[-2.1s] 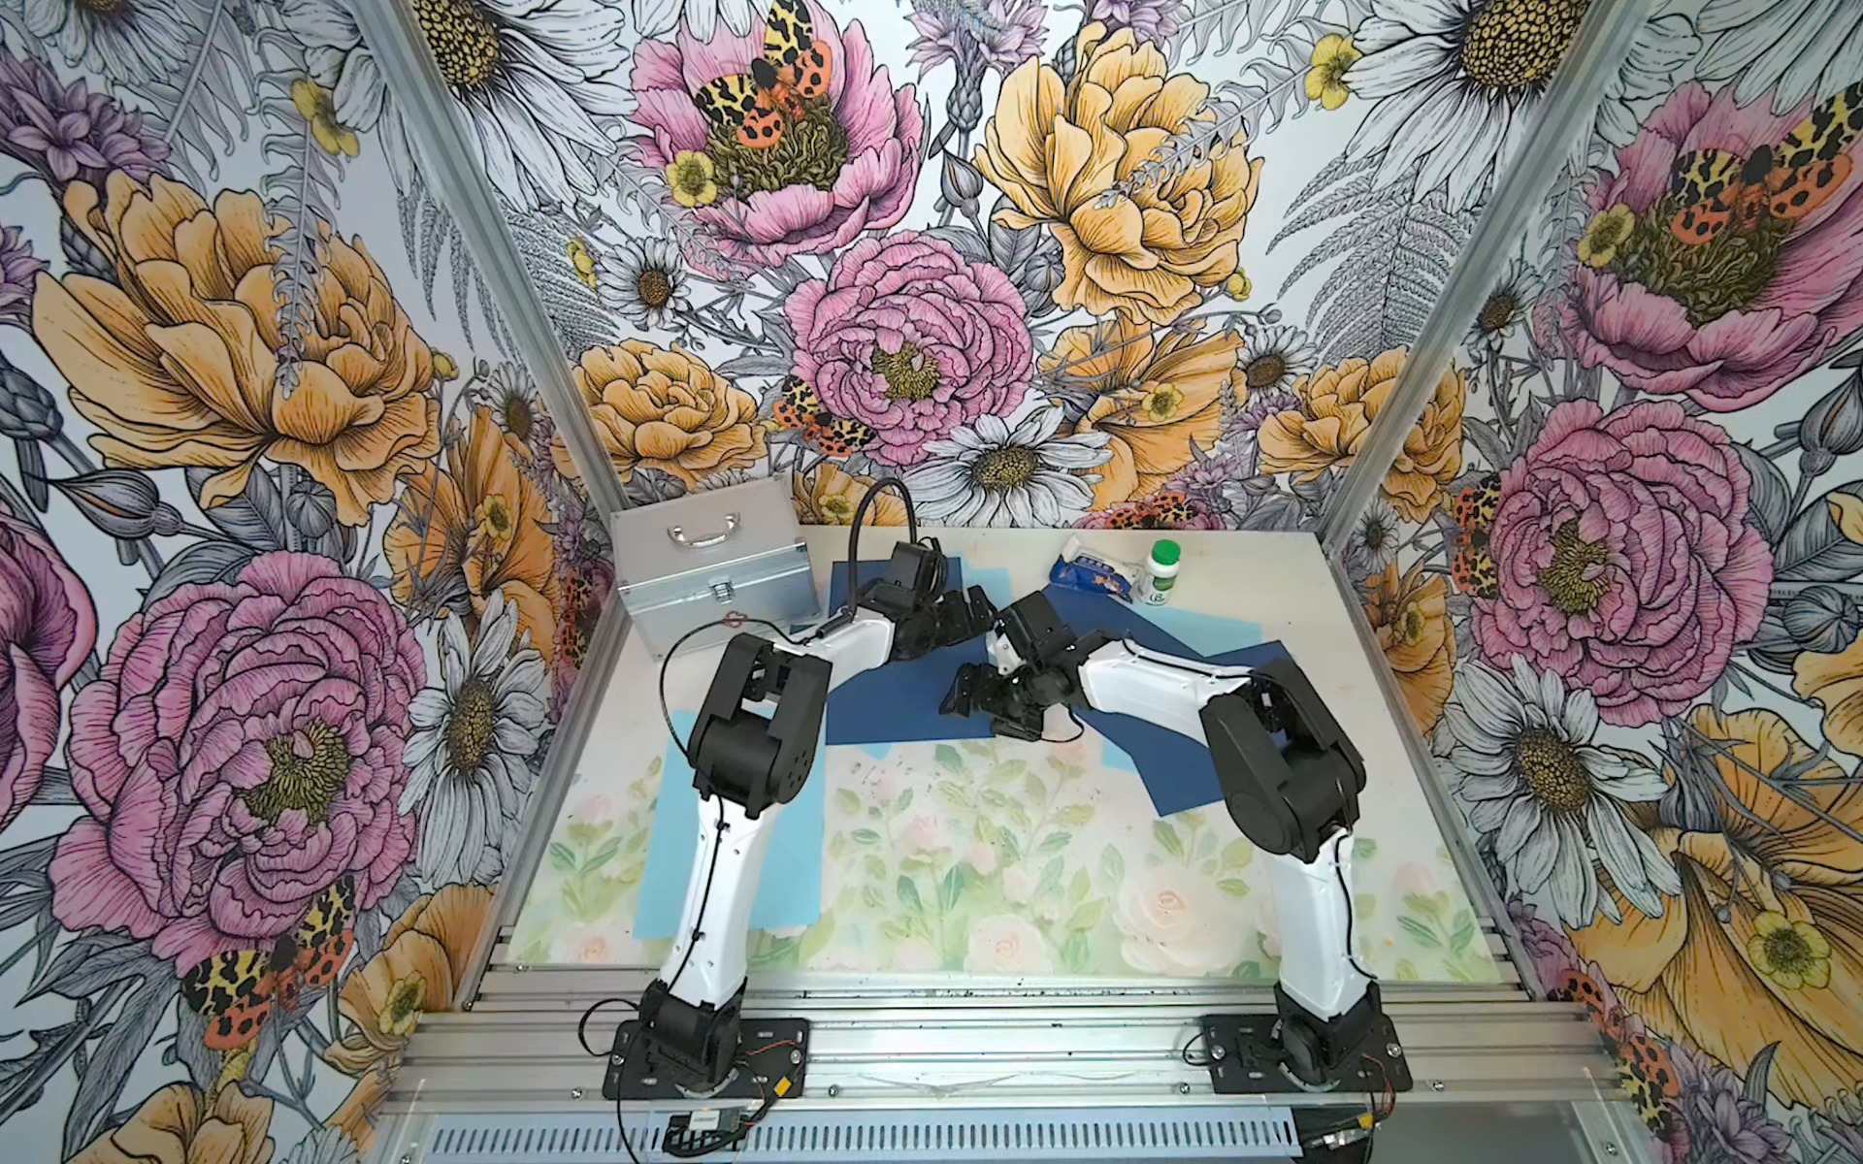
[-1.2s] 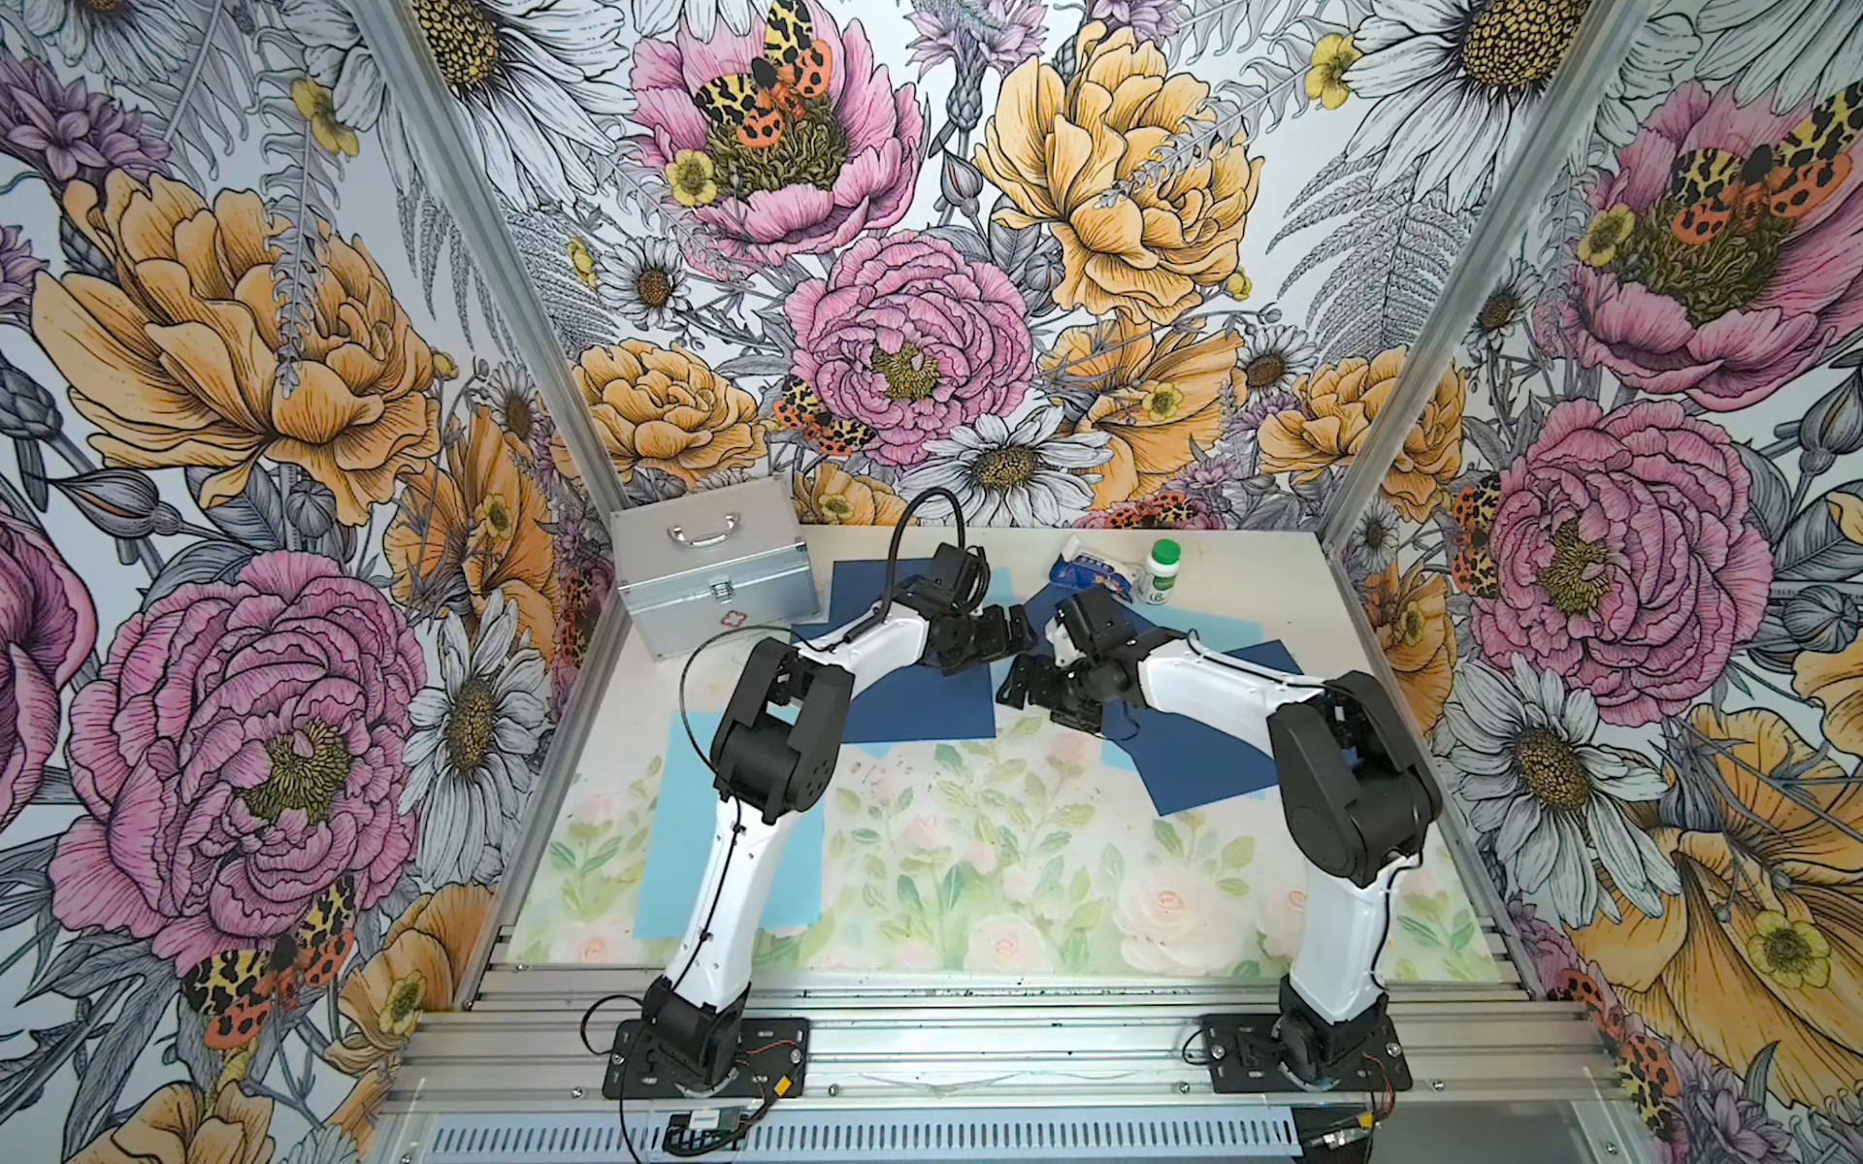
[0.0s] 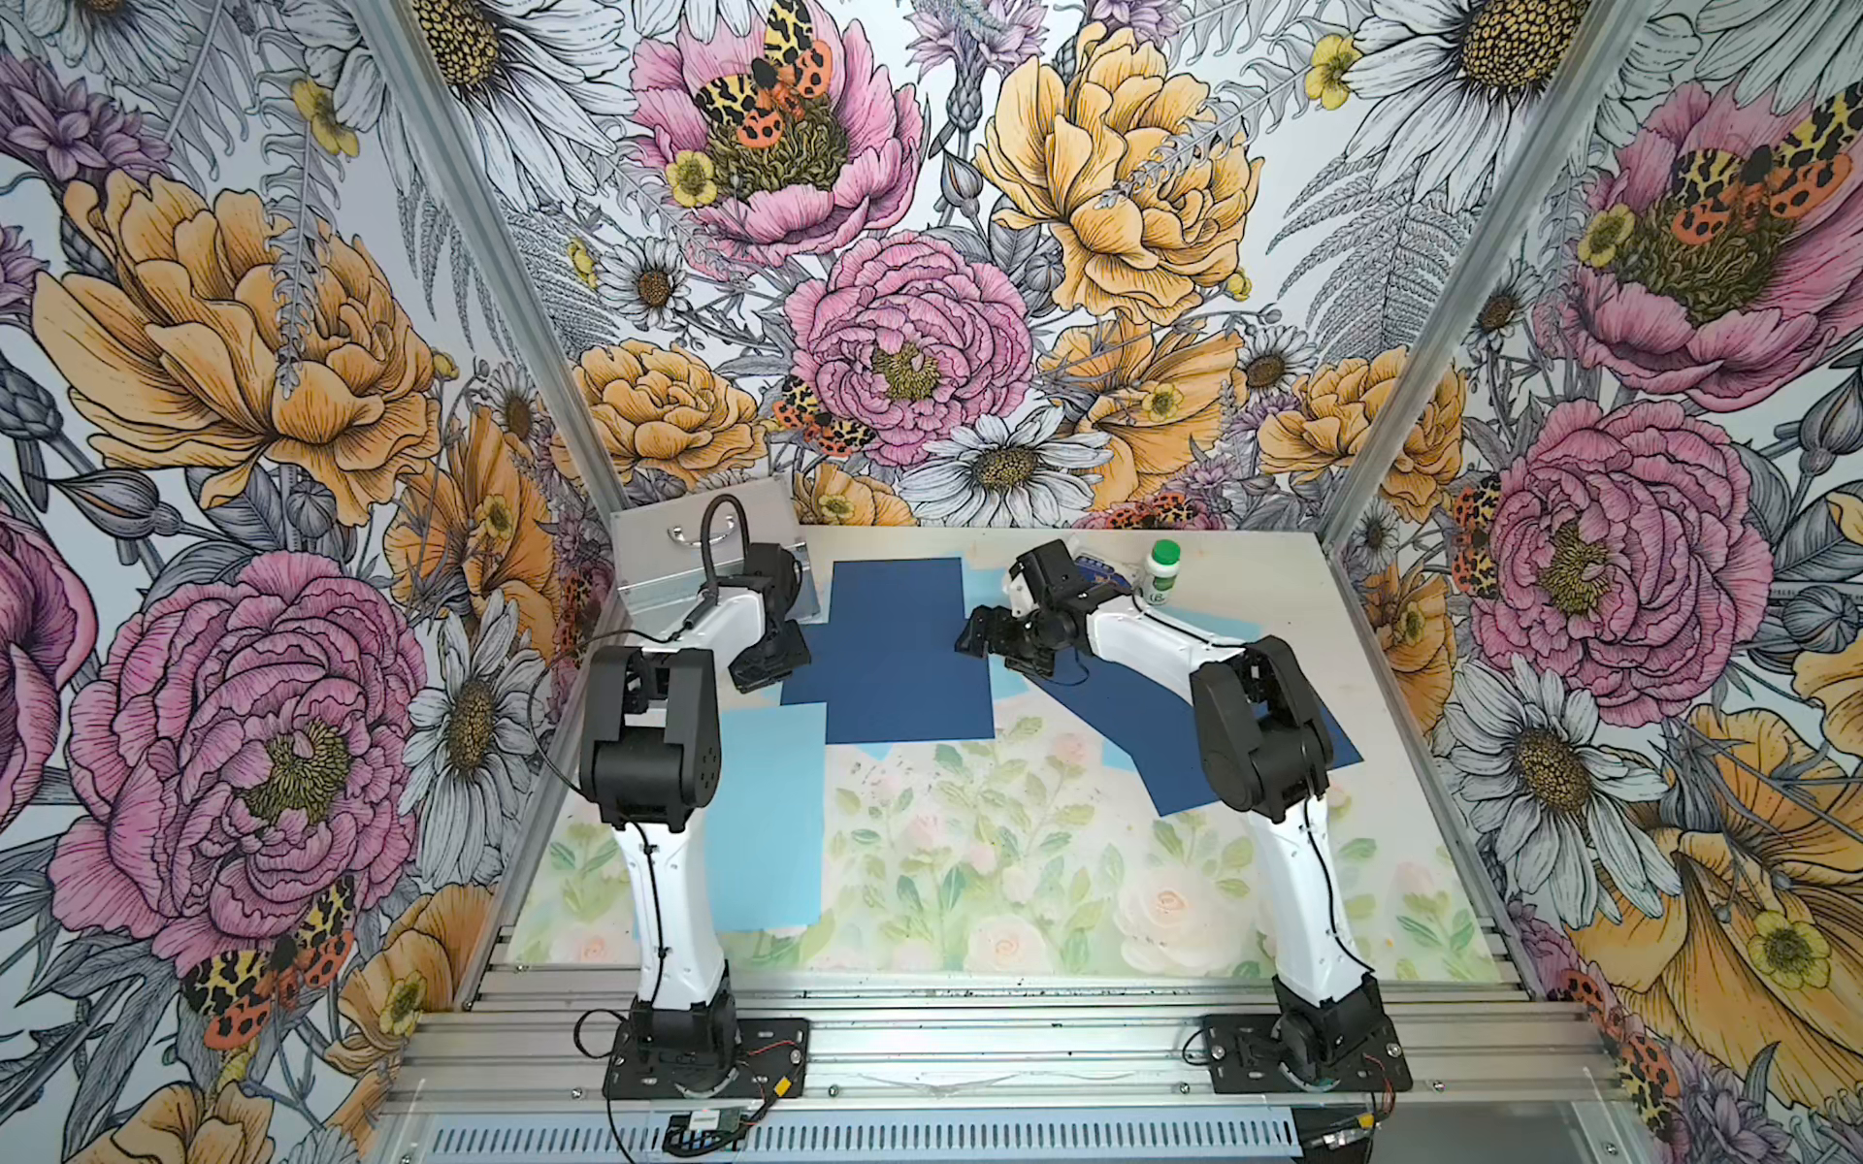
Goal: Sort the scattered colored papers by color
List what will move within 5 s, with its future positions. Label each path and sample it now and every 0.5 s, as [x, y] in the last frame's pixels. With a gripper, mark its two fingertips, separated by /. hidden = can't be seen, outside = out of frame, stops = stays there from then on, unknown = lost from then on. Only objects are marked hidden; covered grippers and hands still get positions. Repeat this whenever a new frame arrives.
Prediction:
dark blue paper sheet: [908, 666] [908, 666] [913, 661] [927, 652] [937, 657] [947, 660] [955, 657] [959, 655] [967, 656] [979, 659] [1004, 664]
dark blue paper sheet: [888, 631] [888, 631] [901, 629] [937, 626] stops
robot's left gripper: [771, 678]/[773, 677] [784, 671]/[785, 670] [815, 666]/[816, 665] [862, 655]/[863, 654] [860, 658]/[896, 642] [904, 676]/[956, 637] [976, 745]/[1010, 692] [1002, 730]/[1012, 672] [1006, 718]/[1009, 680] [1002, 696]/[1003, 690] [1013, 674]/[1014, 673]
robot's right gripper: [956, 646]/[1003, 662] [955, 646]/[1001, 663] [953, 646]/[999, 665] [955, 653]/[991, 670] [975, 666]/[995, 677] [986, 653]/[1003, 663] [999, 649]/[1017, 659] [1005, 641]/[1023, 652] [1016, 645]/[1033, 655] [1032, 667]/[1051, 679] [1052, 665]/[1090, 690]

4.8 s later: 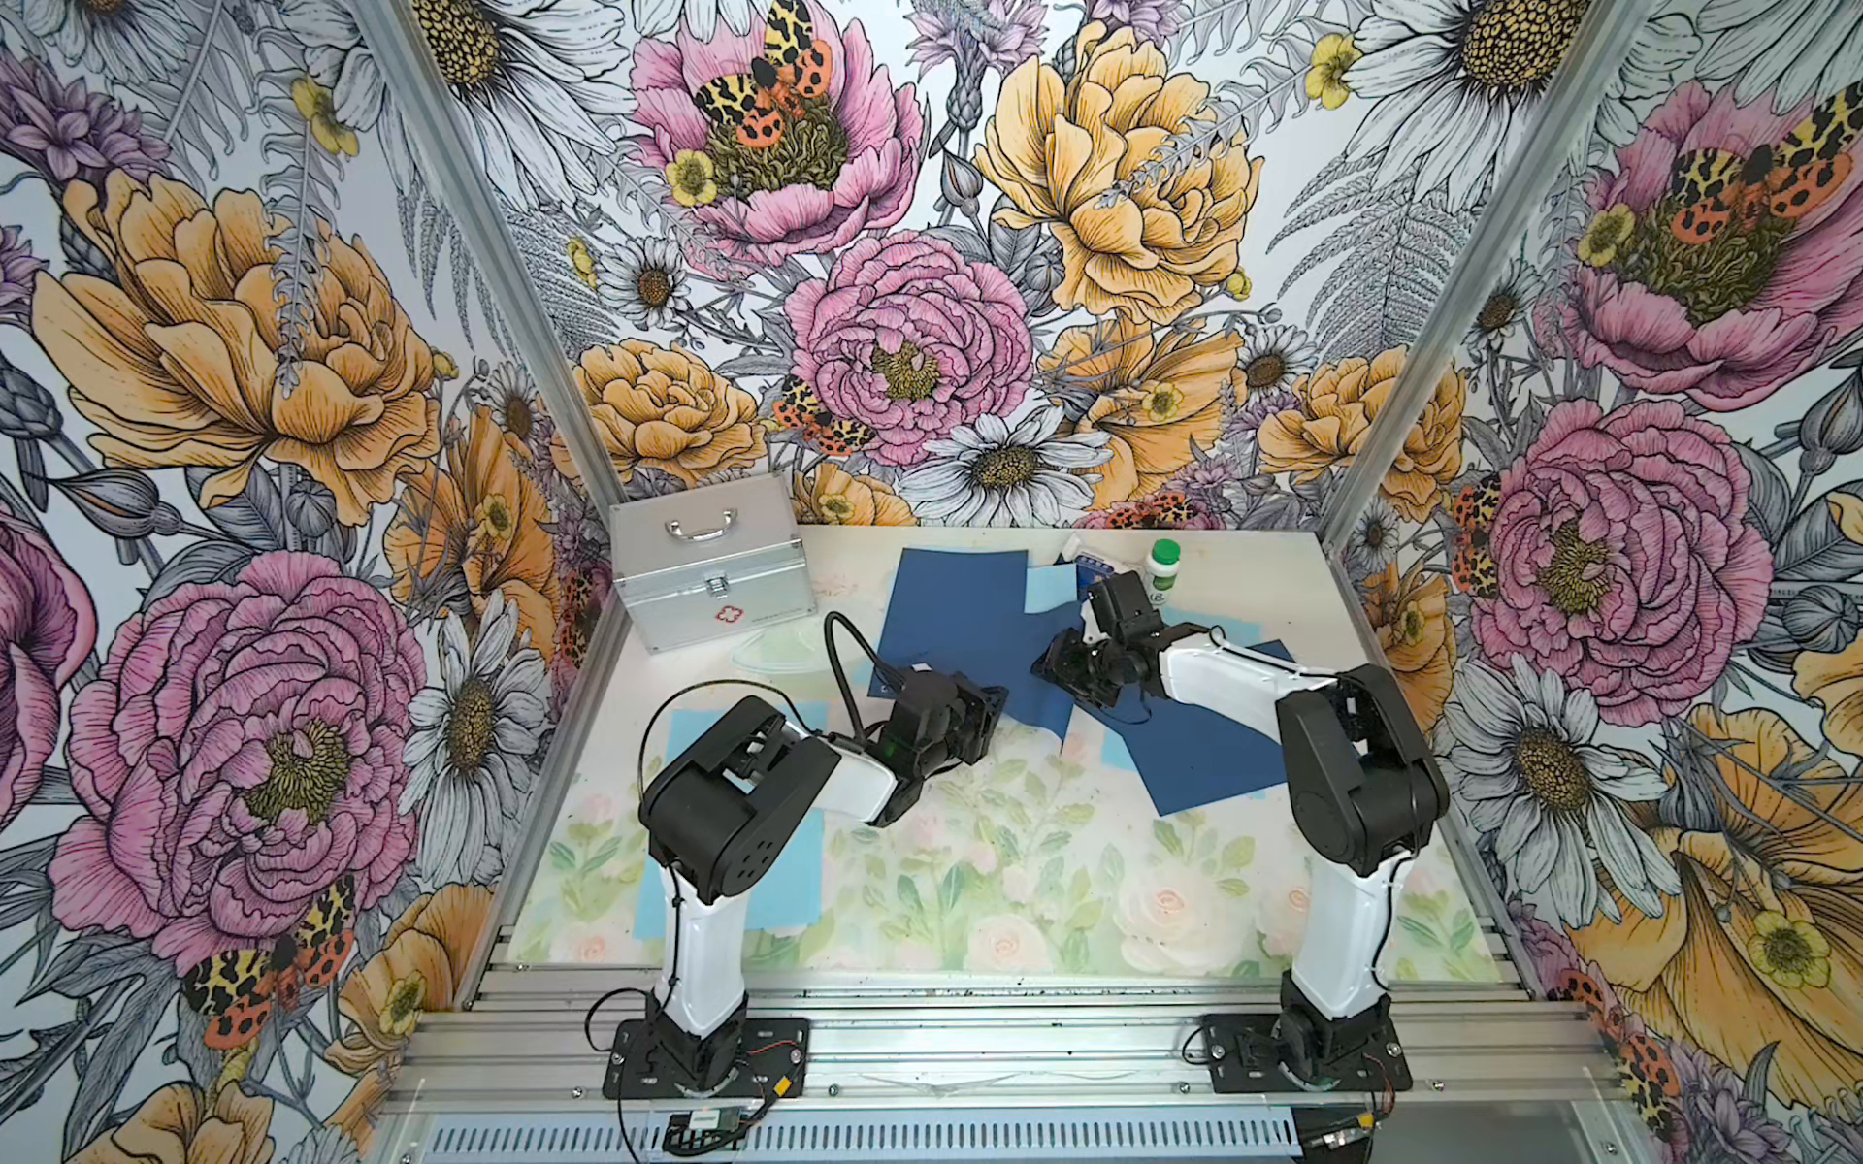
dark blue paper sheet: [987, 661] [999, 664] [991, 666] [971, 669] [965, 666] [996, 678] [1067, 708] [1138, 738] [1125, 781] [1089, 823] [1080, 829]
robot's left gripper: [1005, 692]/[1005, 691] [1025, 605]/[1026, 604] [1003, 630]/[1005, 630] [982, 634]/[983, 634] [970, 630]/[971, 629] [965, 628]/[966, 627] [1051, 627]/[1052, 626] [1152, 685]/[1153, 685] [1040, 785]/[1041, 785] [1035, 810]/[1036, 810] [1007, 816]/[1045, 814]
robot's right gripper: [1035, 667]/[1060, 683] [1115, 654]/[1169, 686] [1234, 692]/[1293, 736] [1290, 716]/[1296, 721] [1257, 697]/[1258, 698] [1186, 666]/[1210, 684] [1182, 673]/[1218, 698] [1255, 658]/[1300, 694] [1248, 681]/[1292, 717] [1243, 688]/[1287, 725] [1228, 688]/[1274, 722]

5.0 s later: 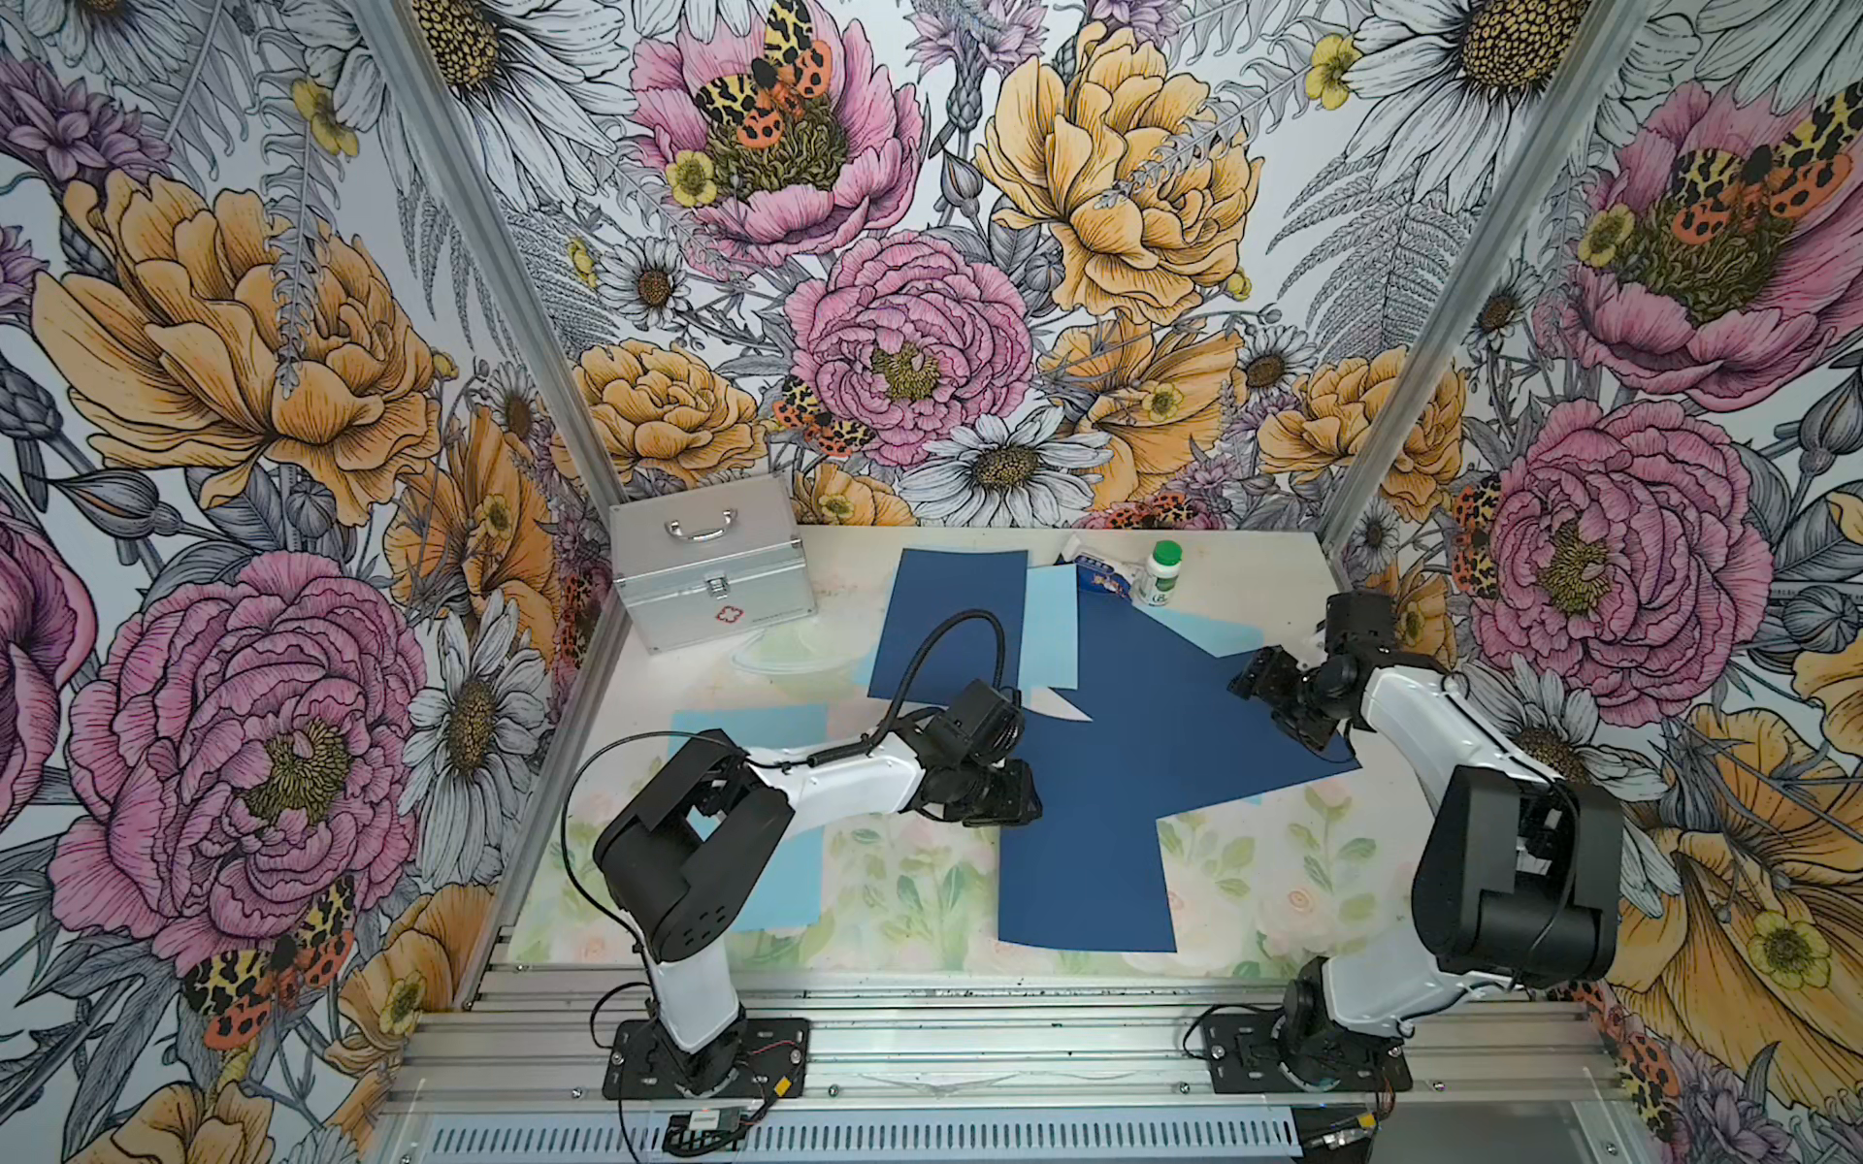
dark blue paper sheet: [949, 629] [949, 629] [949, 629] [949, 629] [949, 629] [949, 629] [949, 622] [953, 618] [1018, 583] [1077, 565] [1075, 572]
robot's left gripper: [1012, 815]/[1042, 814] [945, 748]/[1016, 741] [874, 649]/[935, 630] [885, 648]/[941, 627] [892, 652]/[946, 629] [900, 652]/[952, 628] [900, 652]/[953, 629] [898, 653]/[951, 630] [878, 629]/[932, 605] [902, 606]/[952, 591] [981, 579]/[1018, 582]
robot's right gripper: [1230, 687]/[1275, 722] [1146, 669]/[1204, 701] [1022, 584]/[1073, 606] [999, 551]/[1042, 572] [997, 570]/[1036, 594] [985, 569]/[1020, 595] [993, 579]/[1007, 590] [1001, 585]/[1002, 585] [1033, 553]/[1034, 553] [1081, 513]/[1082, 513] [1112, 518]/[1113, 518]

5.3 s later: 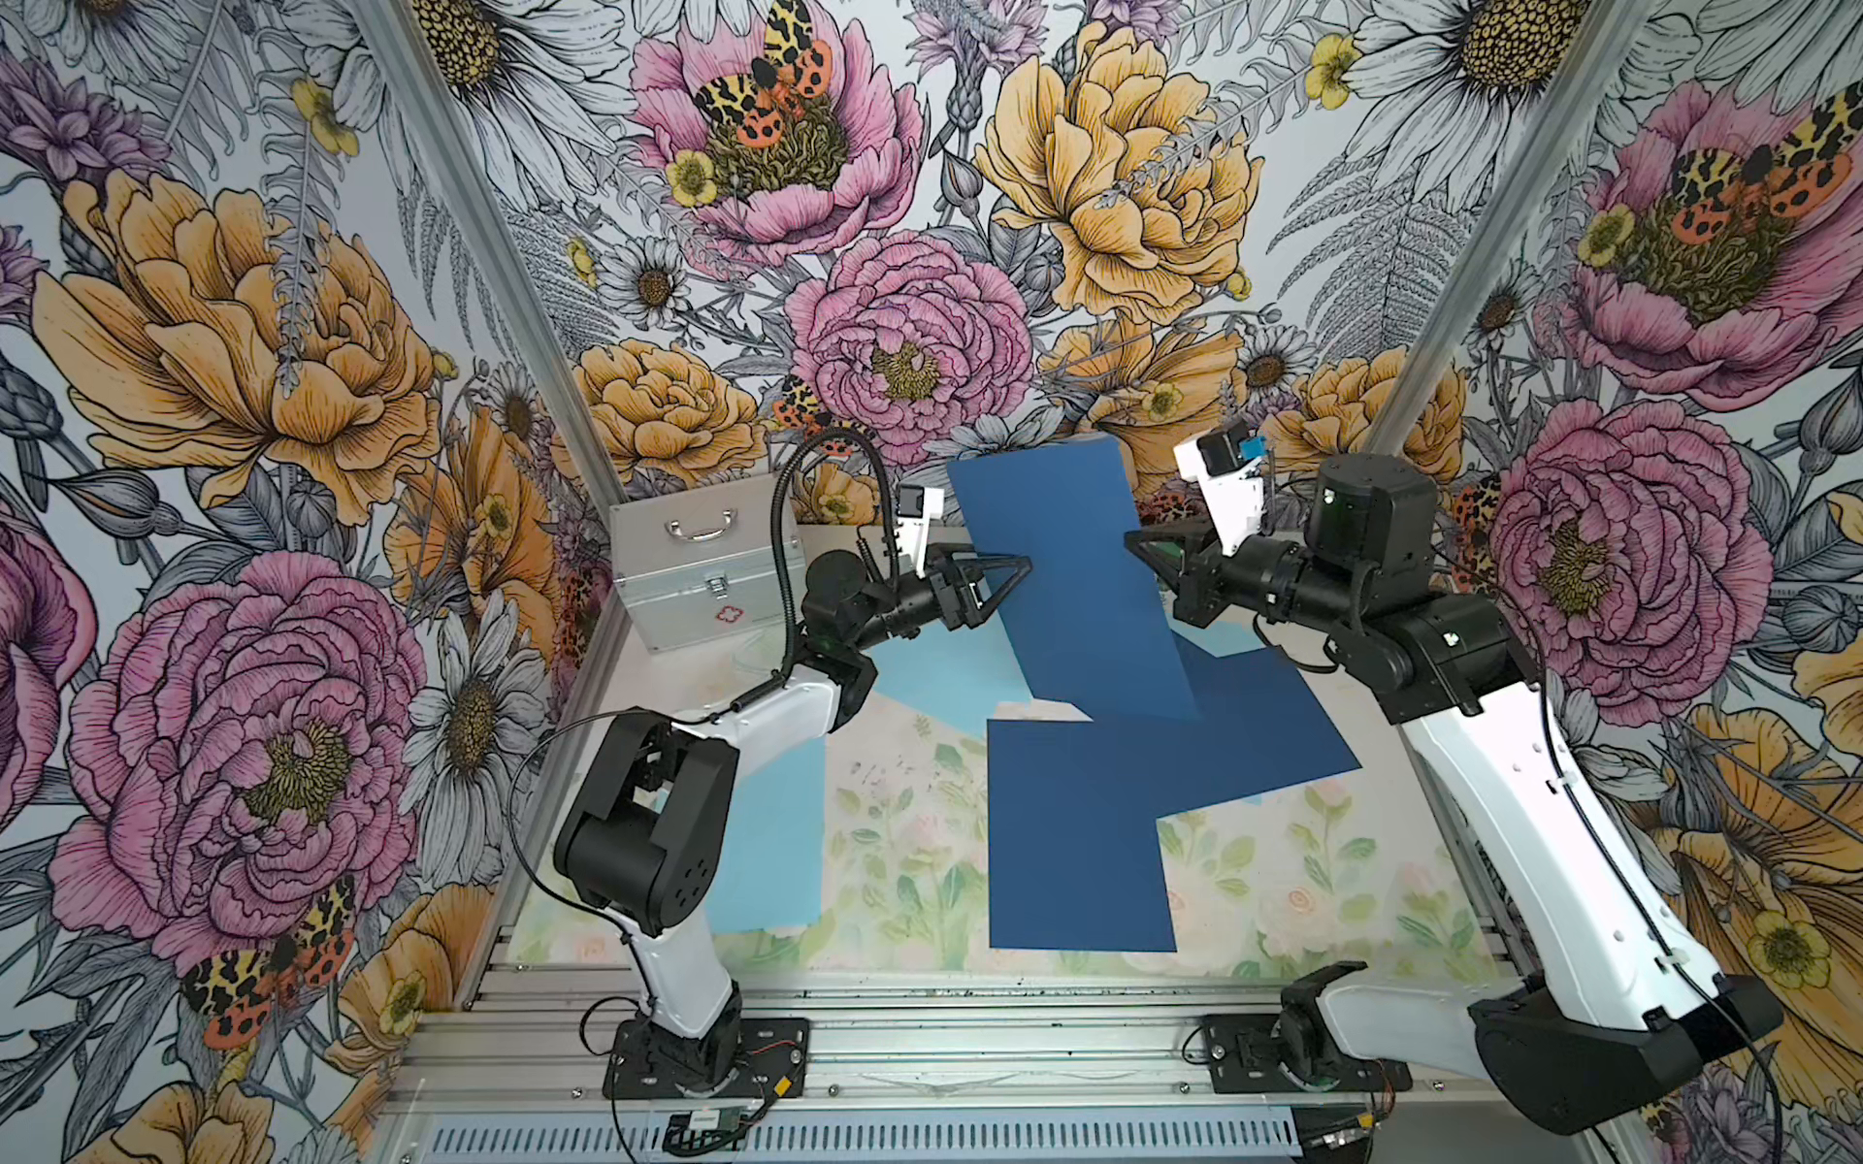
dark blue paper sheet: [1074, 576] [1080, 583] [1091, 578] [1077, 577] [1026, 606] [1047, 666] [1109, 733] [1127, 801] [1097, 834] [1089, 824] [1076, 833]
robot's left gripper: [1007, 551]/[1028, 564] [1016, 565]/[1029, 572] [1029, 587]/[1030, 587] [1014, 580]/[1015, 580] [976, 604]/[977, 604] [1077, 697]/[1078, 698] [1095, 729]/[1096, 729] [1049, 777]/[1050, 777] [1019, 811]/[1020, 811] [1020, 778]/[1021, 778] [1010, 795]/[1011, 796]
robot's right gripper: [1128, 538]/[1129, 538] [1158, 522]/[1159, 522] [1158, 525]/[1159, 524] [1157, 543]/[1192, 536] [1191, 562]/[1245, 562] [1225, 555]/[1282, 560] [1229, 553]/[1285, 561] [1206, 595]/[1250, 602] [1200, 697]/[1201, 697] [1145, 735]/[1145, 735] [1131, 756]/[1132, 756]

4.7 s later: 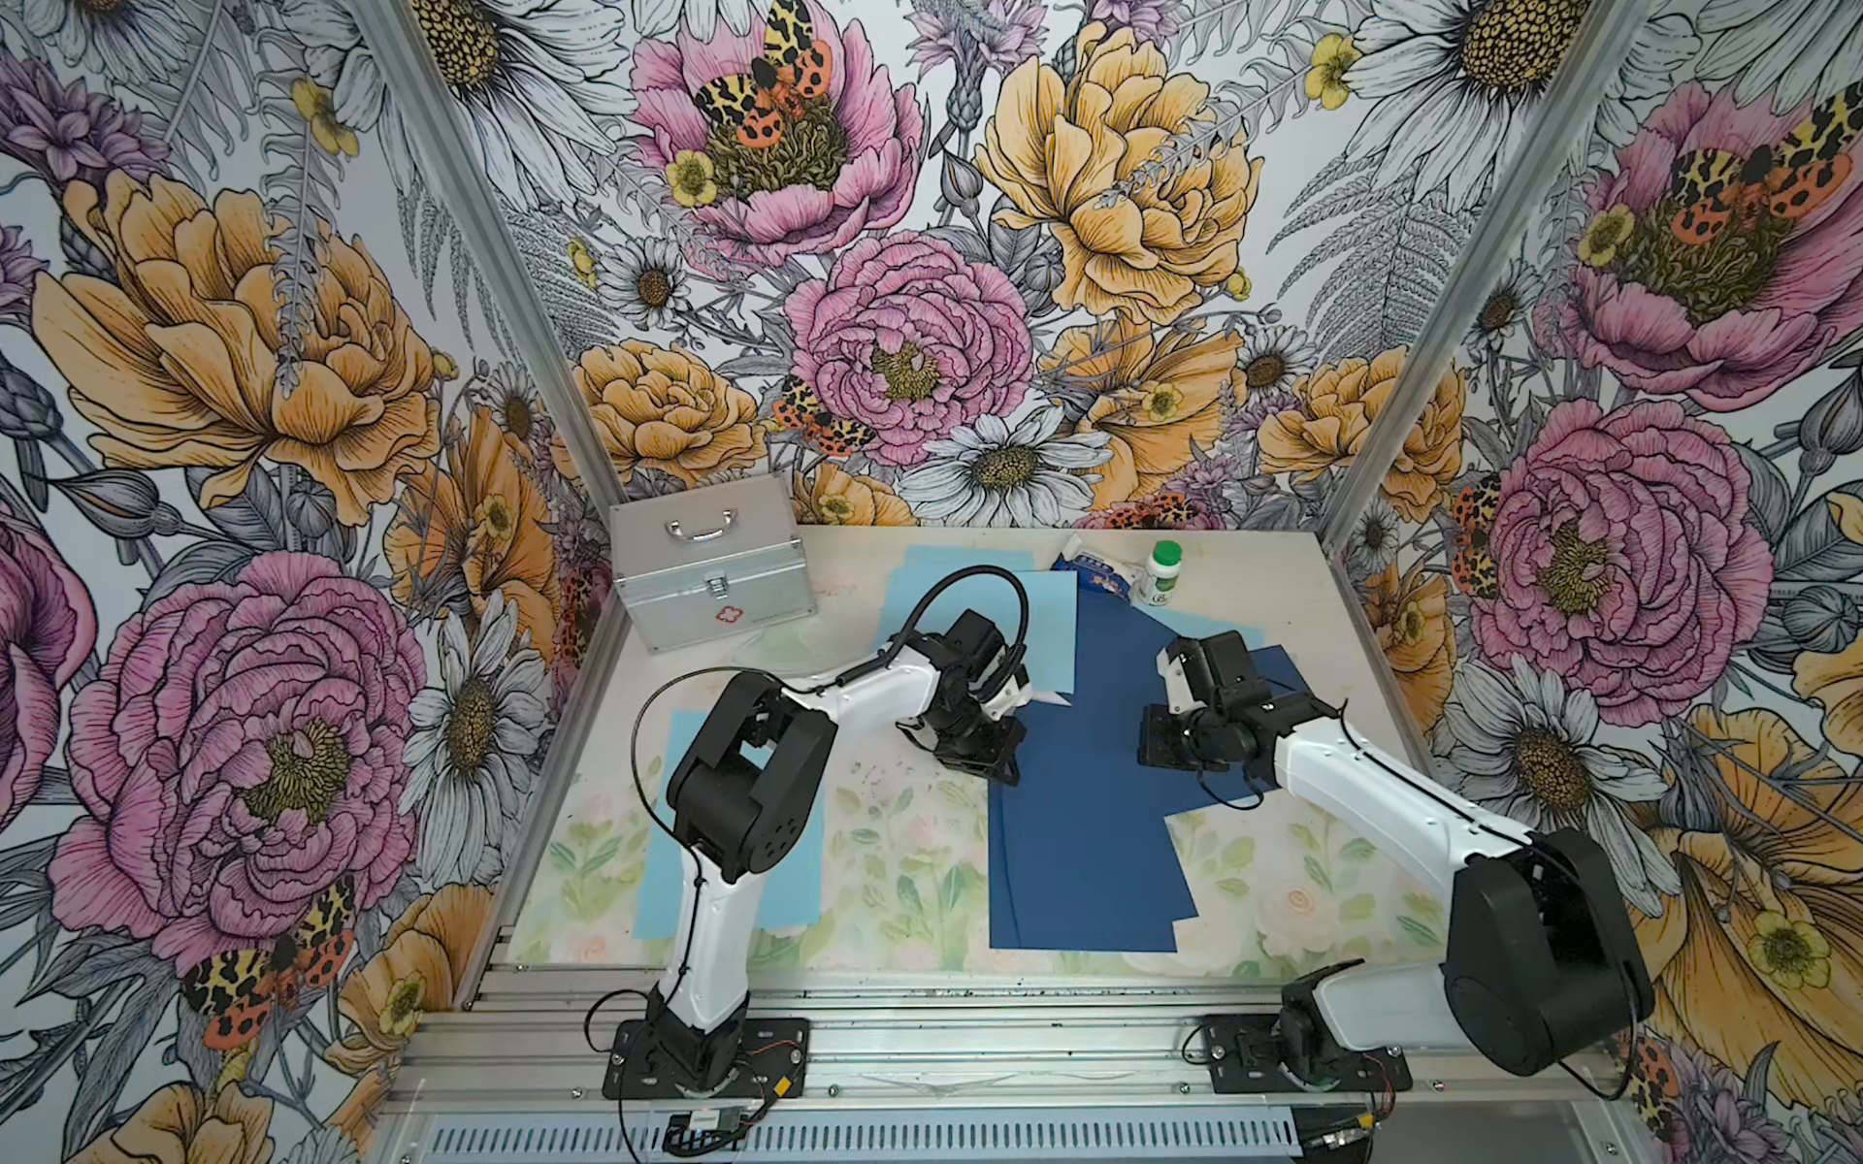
robot's left gripper: [1015, 783]/[1016, 783] [1011, 792]/[1012, 792] [1011, 778]/[1012, 778] [1011, 786]/[1012, 786] [1007, 787]/[1008, 787] [977, 772]/[1013, 782] [891, 651]/[960, 655] [871, 652]/[935, 644] [880, 656]/[933, 634] [898, 635]/[945, 609] [917, 652]/[957, 620]
robot's right gripper: [1143, 742]/[1144, 743] [1132, 767]/[1133, 767] [1133, 792]/[1134, 792] [1128, 793]/[1129, 793] [1128, 798]/[1129, 798] [1126, 803]/[1127, 803] [1109, 783]/[1129, 784] [1085, 648]/[1131, 654] [1056, 587]/[1096, 596] stops

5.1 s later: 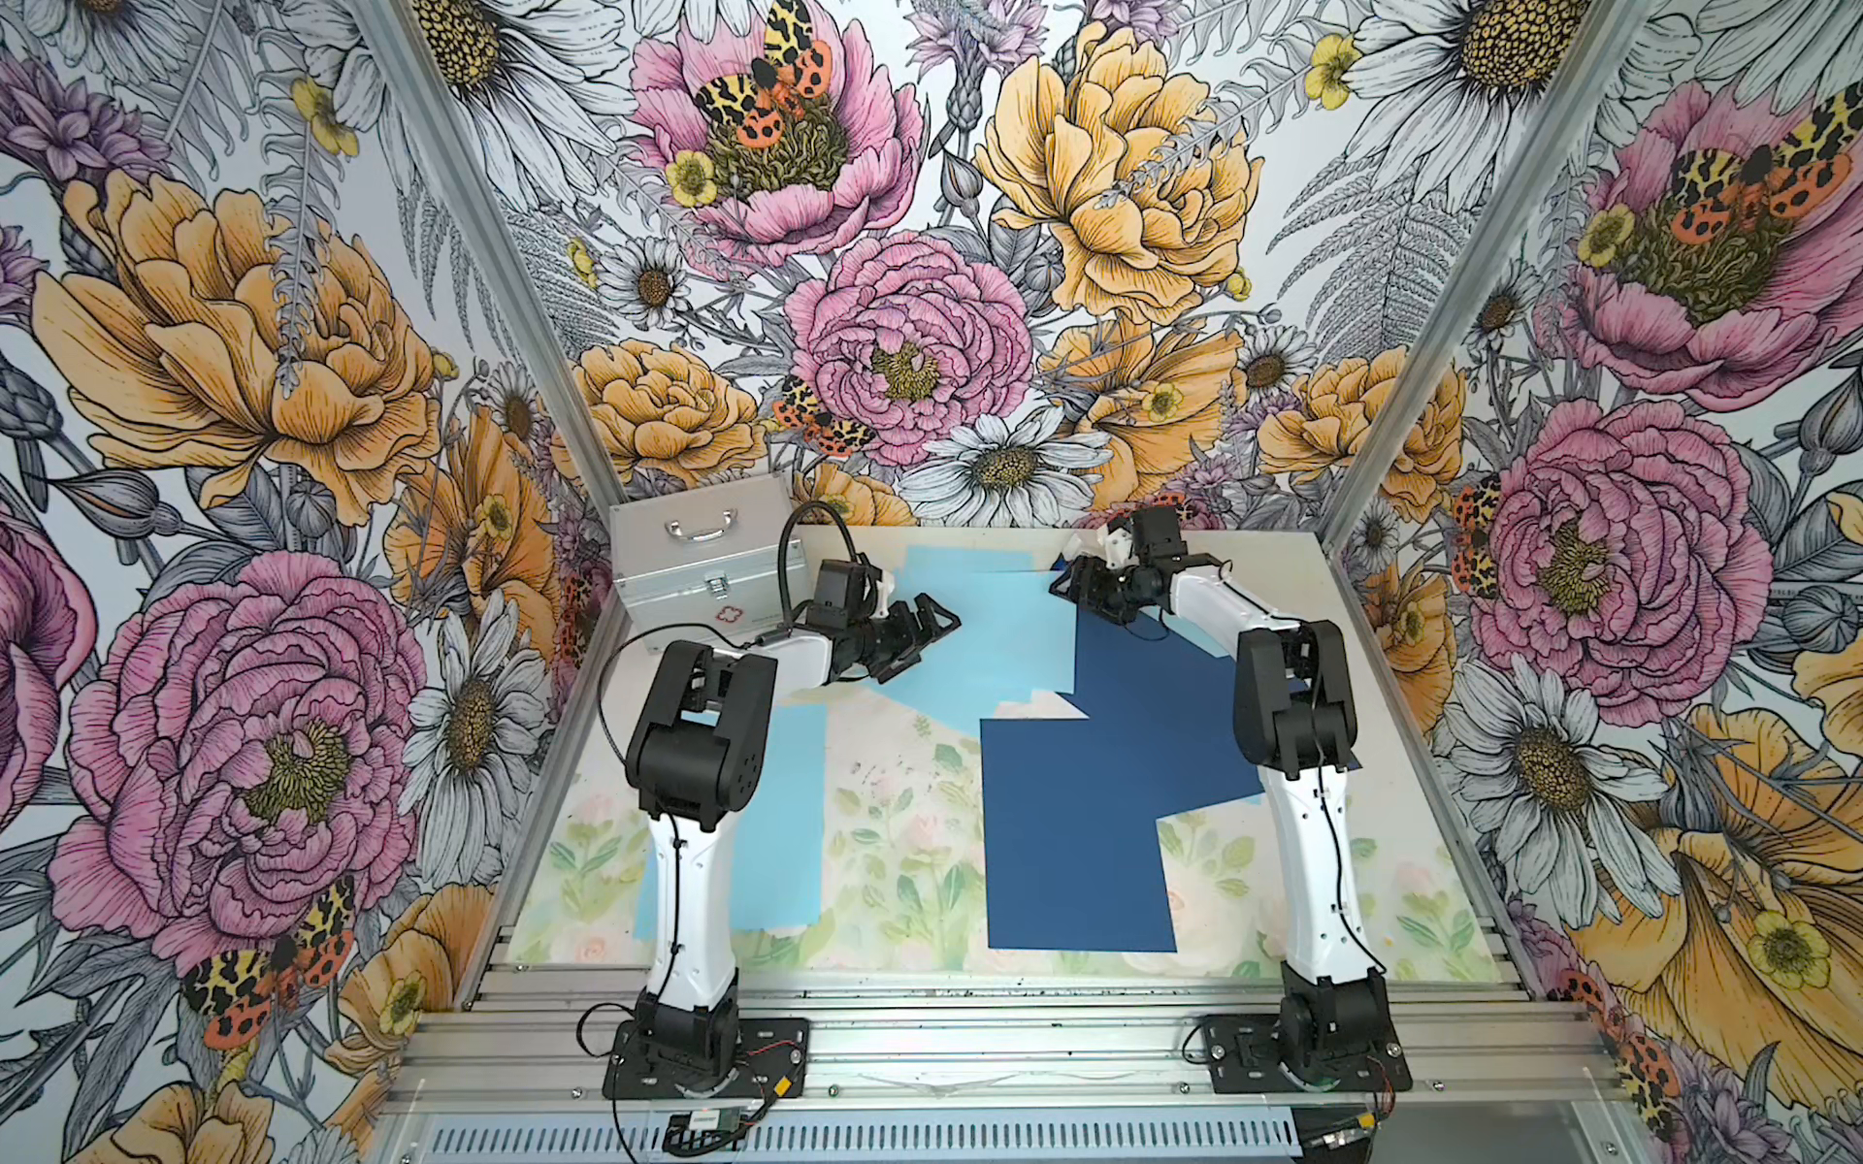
light blue paper sheet: [1001, 629] [996, 631] [986, 631] [984, 631] [984, 631] [984, 630] [984, 625] [1000, 612] [1027, 587] [1051, 567] [1078, 578]
robot's left gripper: [921, 655]/[959, 623] [930, 662]/[967, 628] [936, 664]/[972, 631] [921, 653]/[965, 620] [909, 658]/[954, 627] [914, 658]/[958, 626] [918, 656]/[961, 625] [915, 654]/[958, 619] [939, 652]/[973, 604] [1003, 666]/[1016, 611] [1044, 670]/[1044, 614]
robot's right gripper: [1051, 588]/[1079, 603] [1045, 586]/[1064, 597] [1053, 597]/[1054, 597] [1051, 582]/[1059, 587] [1043, 578]/[1067, 592] [1026, 578]/[1045, 590] [1029, 592]/[1029, 592] [1045, 563]/[1045, 564] [1068, 530]/[1068, 531] [1089, 500]/[1089, 501] [1103, 516]/[1103, 517]

